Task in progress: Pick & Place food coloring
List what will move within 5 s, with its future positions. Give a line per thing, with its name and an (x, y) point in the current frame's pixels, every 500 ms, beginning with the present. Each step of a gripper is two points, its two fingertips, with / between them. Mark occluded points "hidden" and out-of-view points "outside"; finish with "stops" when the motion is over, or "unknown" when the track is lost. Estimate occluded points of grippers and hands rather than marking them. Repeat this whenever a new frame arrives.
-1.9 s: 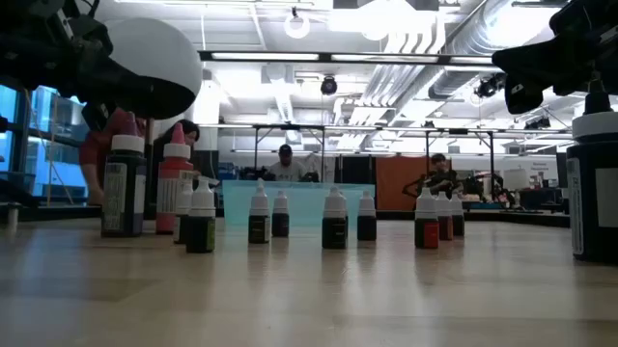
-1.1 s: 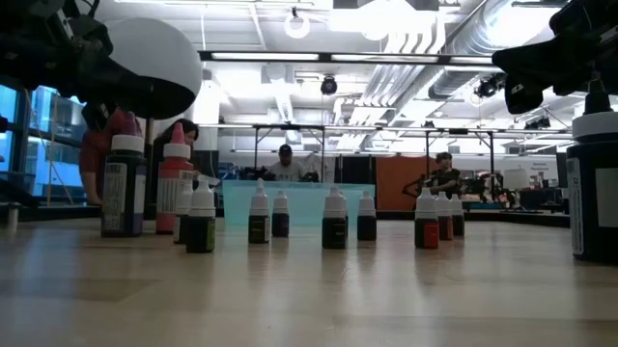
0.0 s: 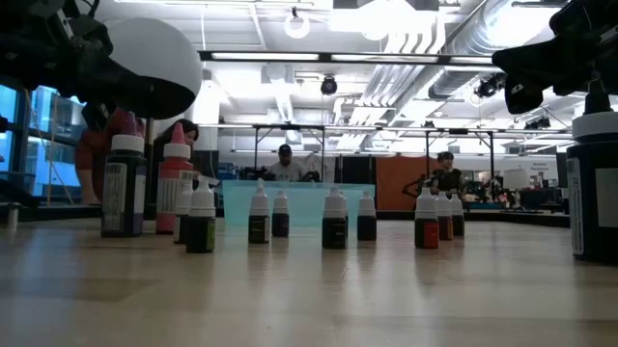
left gripper: (154, 88)/(150, 91) (154, 88)/(150, 91) (157, 85)/(152, 88) (158, 86)/(154, 89) (158, 88)/(153, 91) (157, 95)/(152, 98) (155, 101)/(150, 104) (153, 104)/(148, 107) (151, 106)/(146, 109) (149, 109)/(144, 111) (146, 115)/(141, 118)
right gripper: (494, 57)/(493, 62) (494, 57)/(493, 62) (492, 57)/(491, 61) (492, 47)/(491, 51) (488, 36)/(487, 41) (486, 16)/(485, 20) (482, 12)/(481, 15) (474, 70)/(472, 71) (465, 129)/(463, 127) (456, 152)/(445, 149) (467, 165)/(450, 161)

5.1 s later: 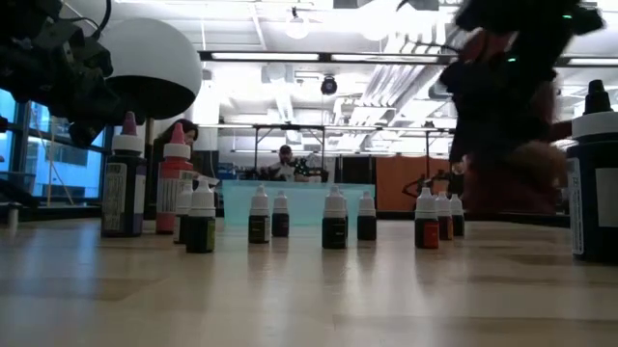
small dark food coloring bottle: (457, 217) (457, 217) (457, 217) (457, 217) (457, 217) (456, 215) (443, 197) (390, 125) (353, 70) hidden hidden
right gripper: (470, 168)/(452, 163) (479, 183)/(463, 178) (468, 198)/(458, 197) (463, 210)/(452, 207) (458, 214)/(450, 211) (456, 213)/(450, 210) (443, 196)/(438, 193) (389, 124)/(386, 123) (347, 80)/(345, 82) (329, 130)/(326, 130) (311, 179)/(308, 178)

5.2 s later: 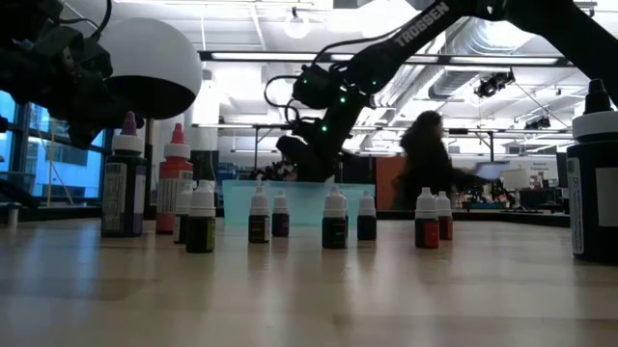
right gripper: (304, 199)/(300, 197) (315, 208)/(311, 206) (323, 212)/(316, 209) (327, 202)/(314, 200) (348, 154)/(335, 152) (411, 107)/(399, 105) (475, 108)/(462, 104) (484, 158)/(470, 153) (470, 189)/(457, 187) (459, 197)/(447, 198) (450, 200)/(438, 199)

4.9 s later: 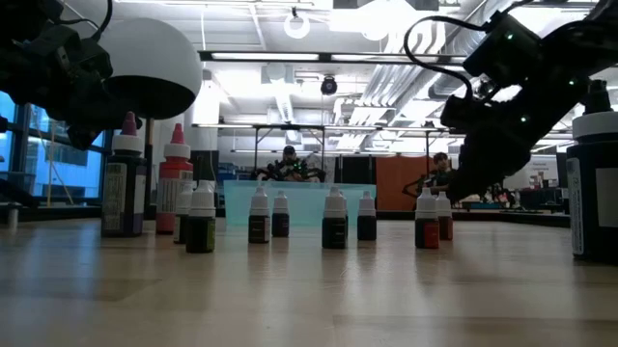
small dark food coloring bottle: hidden hidden hidden hidden hidden (348, 60) (320, 30) (285, 71) (266, 131) (253, 170) (255, 170)
right gripper: (451, 200)/(439, 199) (445, 203)/(434, 201) (441, 202)/(432, 200) (437, 200)/(432, 198) (400, 139)/(396, 139) (348, 57)/(345, 59) (320, 27)/(317, 28) (285, 69)/(281, 68) (266, 131)/(262, 129) (254, 171)/(251, 168) (253, 181)/(249, 178)

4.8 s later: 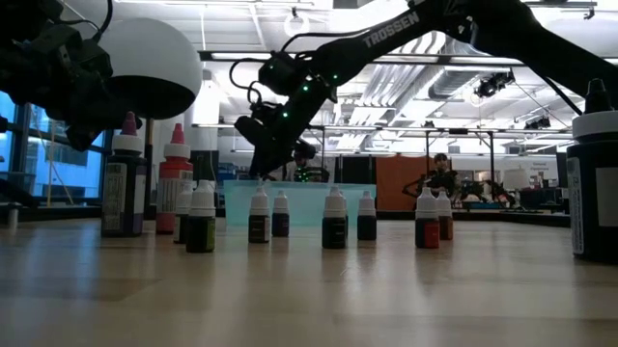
right gripper: (256, 171)/(252, 168) (249, 197)/(245, 194) (253, 200)/(247, 197) (257, 204)/(248, 201) (262, 207)/(250, 204) (274, 172)/(264, 168) (287, 137)/(277, 132) (299, 101)/(291, 95) (372, 94)/(366, 88) (418, 131)/(409, 123) (432, 155)/(422, 147)

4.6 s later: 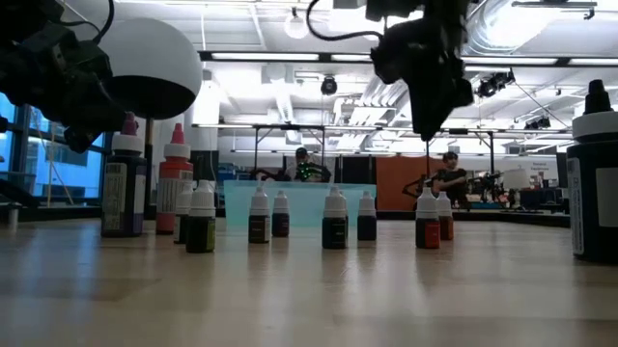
small orange food coloring bottle: (443, 218) (443, 218) (443, 218) (443, 218) (443, 218) (443, 218) (443, 218) (442, 217) (410, 180) (371, 67) (341, 22)
right gripper: (427, 140)/(416, 132) (434, 159)/(424, 151) (441, 178)/(431, 169) (445, 197)/(436, 188) (441, 208)/(435, 200) (442, 214)/(436, 206) (441, 213)/(437, 208) (440, 212)/(437, 208) (408, 177)/(406, 173) (382, 109)/(380, 107) outside

